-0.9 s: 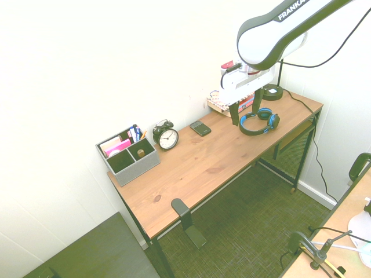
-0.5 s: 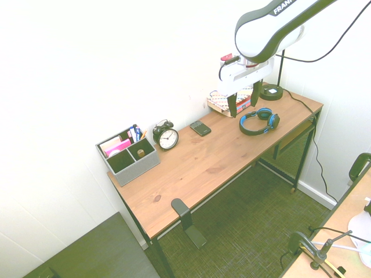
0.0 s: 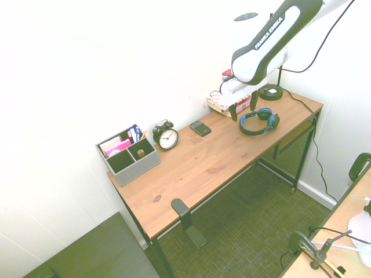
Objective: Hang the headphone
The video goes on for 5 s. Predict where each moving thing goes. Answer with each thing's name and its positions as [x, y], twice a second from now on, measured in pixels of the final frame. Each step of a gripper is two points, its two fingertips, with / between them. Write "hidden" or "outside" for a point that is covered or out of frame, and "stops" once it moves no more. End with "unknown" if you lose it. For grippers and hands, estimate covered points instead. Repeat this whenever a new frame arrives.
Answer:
black and blue headphones: [260, 122] [260, 122] [260, 122] [259, 120] [255, 117] [249, 112] [246, 142] [241, 173] [231, 202] [218, 228] hidden
robot gripper: [235, 122]/[252, 111] [238, 133]/[254, 123] [237, 134]/[248, 126] [236, 132]/[244, 127] [236, 128]/[241, 125] [232, 124]/[235, 122] [229, 159]/[233, 156] [224, 192]/[228, 189] [213, 219]/[217, 216] [201, 242]/[205, 239] [192, 249]/[195, 246]

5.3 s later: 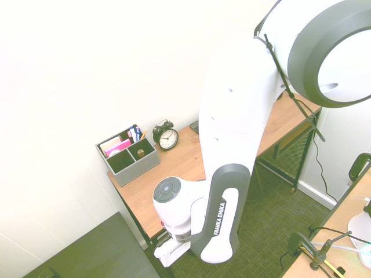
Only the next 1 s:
robot gripper: [188, 253]/[191, 250] [183, 255]/[198, 244] [185, 260]/[206, 244]

